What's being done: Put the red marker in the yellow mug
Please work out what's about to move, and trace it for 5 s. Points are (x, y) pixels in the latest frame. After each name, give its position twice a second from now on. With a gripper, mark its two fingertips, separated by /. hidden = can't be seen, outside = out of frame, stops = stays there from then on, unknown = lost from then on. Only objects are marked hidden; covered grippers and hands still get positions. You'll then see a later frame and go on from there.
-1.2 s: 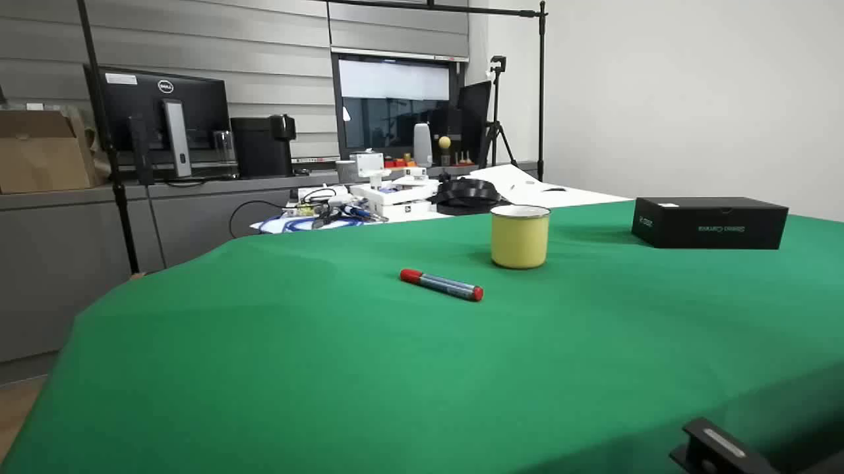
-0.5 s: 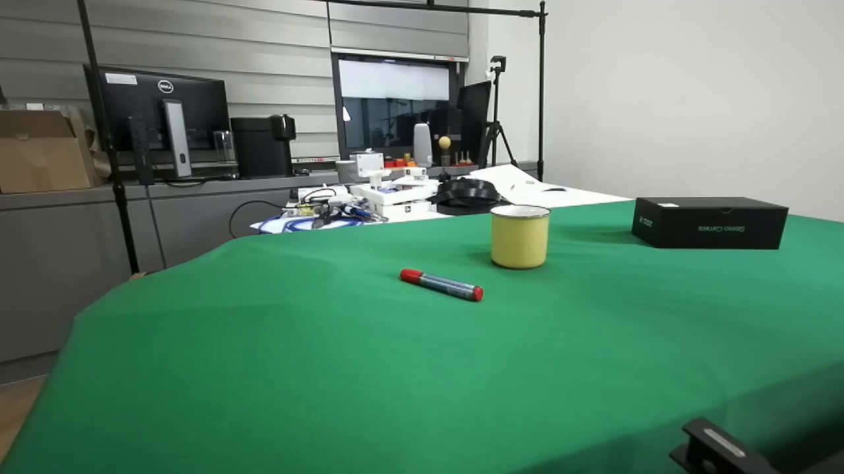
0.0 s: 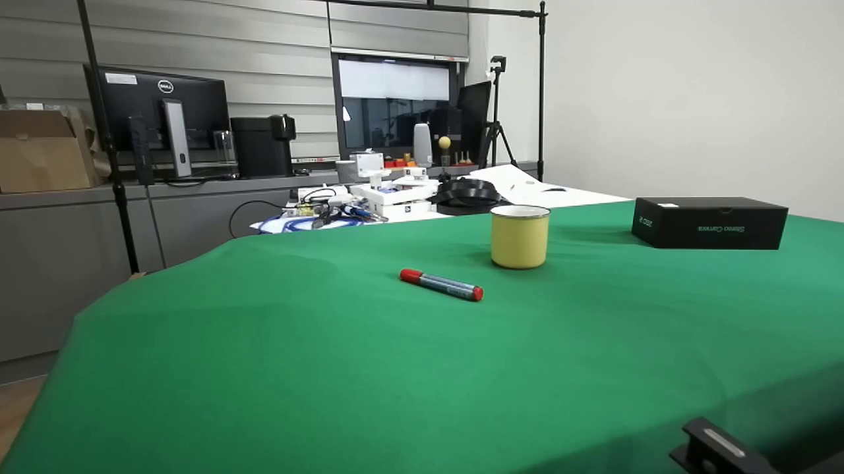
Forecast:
gripper: outside (638, 16)/outside (568, 76)/(535, 71) (565, 76)/(532, 71) (533, 82)/(507, 79) (482, 140)/(457, 141) (460, 182)/(422, 191) (446, 209)/(407, 221) (447, 221)/(409, 235) (453, 232)/(415, 247) (459, 254)/(422, 271)

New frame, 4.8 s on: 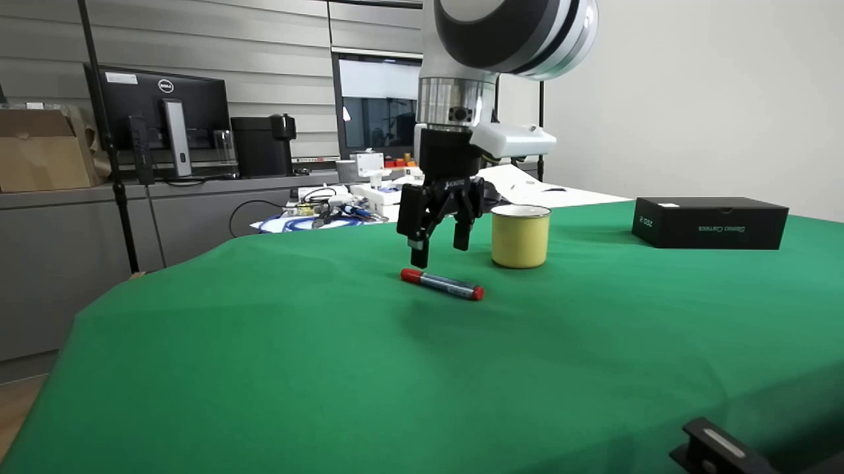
red marker: (442, 284) (441, 284) (441, 283) (441, 281) (454, 254) (467, 226) (488, 199) (514, 173) (523, 167) (532, 179) (539, 186)
gripper: (458, 247)/(421, 263) (456, 265)/(425, 281) (443, 276)/(431, 282) (441, 276)/(433, 279) (440, 254)/(432, 257) (457, 220)/(448, 222) (500, 200)/(491, 201) (514, 174)/(503, 172) (525, 169)/(514, 167) (534, 183)/(523, 180) (544, 189)/(534, 187)

